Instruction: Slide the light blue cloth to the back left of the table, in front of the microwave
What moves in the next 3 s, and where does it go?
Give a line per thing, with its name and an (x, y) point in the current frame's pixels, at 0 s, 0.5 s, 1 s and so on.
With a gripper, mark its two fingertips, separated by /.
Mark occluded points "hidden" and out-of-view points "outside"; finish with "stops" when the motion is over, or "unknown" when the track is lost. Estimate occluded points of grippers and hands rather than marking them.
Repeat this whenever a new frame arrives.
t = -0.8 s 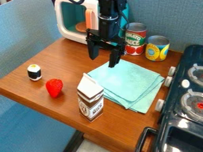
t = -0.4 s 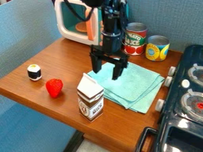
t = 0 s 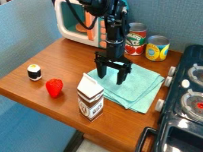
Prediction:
light blue cloth: (127, 84) (126, 83) (123, 80) (103, 71) (87, 66) (83, 66) (78, 65)
black robot gripper: (101, 78)/(119, 84) (101, 81)/(119, 87) (99, 80)/(117, 87) (81, 70)/(98, 77) (67, 66)/(83, 72) (63, 60)/(80, 66) (59, 54)/(77, 60)

